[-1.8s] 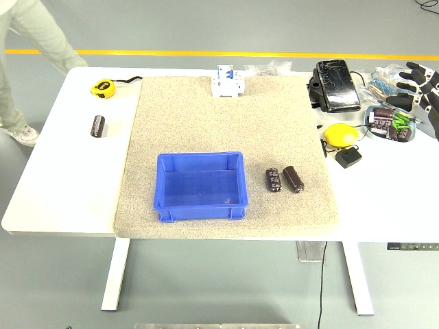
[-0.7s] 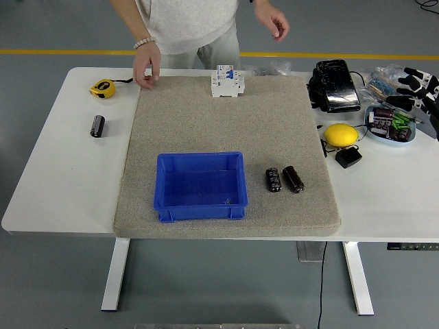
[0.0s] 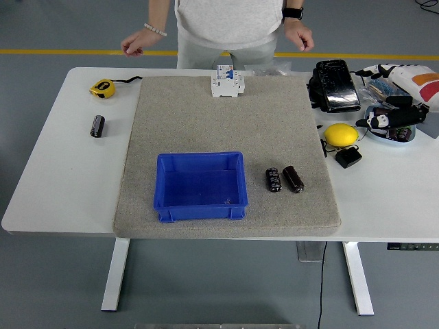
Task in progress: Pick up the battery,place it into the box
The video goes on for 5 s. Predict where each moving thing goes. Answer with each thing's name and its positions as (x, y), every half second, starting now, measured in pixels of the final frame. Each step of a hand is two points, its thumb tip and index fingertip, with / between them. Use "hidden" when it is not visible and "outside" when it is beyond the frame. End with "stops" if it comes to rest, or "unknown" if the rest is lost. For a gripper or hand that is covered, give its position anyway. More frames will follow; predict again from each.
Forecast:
dark cylindrical battery: (294, 179) (294, 179) (294, 179) (294, 179) (294, 179) (294, 179) (295, 180) (295, 180) (295, 180) (294, 177) (281, 164)
right robot hand: (357, 123)/(355, 73) (335, 160)/(316, 121) (315, 190)/(282, 160) (306, 192)/(275, 162) (307, 194)/(278, 165) (308, 196)/(281, 167) (305, 199)/(282, 169) (299, 199)/(284, 167) (298, 199)/(287, 166) (296, 196)/(286, 162) (283, 183)/(273, 149)
human hand on the left: (141, 52)/(128, 53) (150, 64)/(127, 61) (158, 73)/(126, 67) stops
human hand on the right: (302, 49)/(307, 50) (295, 62)/(309, 63) (289, 73)/(311, 73) stops

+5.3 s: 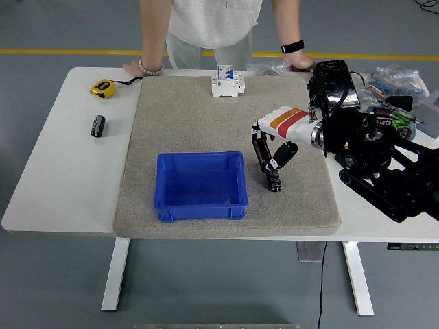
dark cylindrical battery: (262, 151) (222, 166) (206, 184) (202, 186) stops
right robot hand: (265, 170)/(254, 136) (226, 185)/(213, 150) (211, 204)/(195, 169) (211, 193)/(183, 159) (230, 168)/(205, 132) (270, 169)/(247, 136) (286, 183)/(264, 152) (285, 193)/(263, 164) (281, 196)/(259, 168) (277, 197)/(258, 169) (277, 195)/(263, 167)
human hand on the right: (288, 69)/(311, 69) (279, 159)/(290, 173) (272, 175)/(284, 191) (278, 141)/(292, 151) (290, 71)/(309, 71) (286, 72)/(308, 73) stops

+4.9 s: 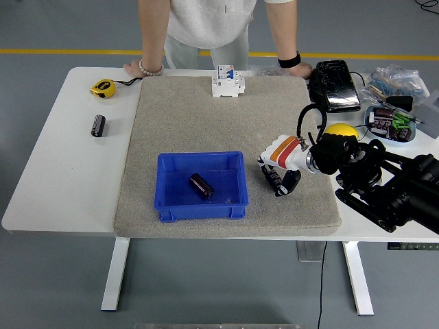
dark cylindrical battery: (202, 186) (202, 186) (202, 186) (202, 186) (202, 186) (188, 183) (194, 178) stops
dark cylindrical battery: (274, 180) (276, 178) (276, 169) (255, 153) (224, 172) (227, 202) stops
right robot hand: (276, 195)/(263, 167) (279, 194)/(264, 166) (279, 184)/(265, 157) (257, 170)/(244, 141) (230, 188)/(210, 161) (217, 197)/(185, 158) (235, 163)/(208, 121) (275, 136)/(277, 95) (327, 104)/(339, 89) (375, 113)/(359, 93) (380, 113)/(362, 94)
human hand on the left: (158, 73)/(126, 67) (158, 73)/(126, 67) (158, 73)/(126, 67) (158, 73)/(126, 67) (158, 73)/(126, 67) (158, 73)/(126, 67) (156, 68)/(125, 66) (109, 25)/(105, 32) outside outside outside
human hand on the right: (287, 73)/(309, 73) (287, 73)/(309, 73) (287, 73)/(309, 73) (287, 73)/(309, 73) (287, 73)/(309, 73) (287, 73)/(309, 73) (289, 71)/(310, 72) (247, 26)/(257, 27) (92, 31)/(100, 30) outside outside

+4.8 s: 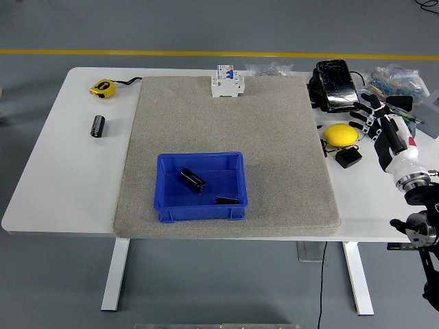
right robot hand: (379, 114)/(361, 95) (382, 112)/(363, 91) (385, 114)/(366, 92) (381, 120)/(360, 97) (379, 119)/(358, 96) (381, 113)/(360, 90) (384, 108)/(362, 83) (387, 106)/(365, 79) (388, 104)/(366, 77) (391, 100)/(369, 73) (394, 96)/(373, 68)

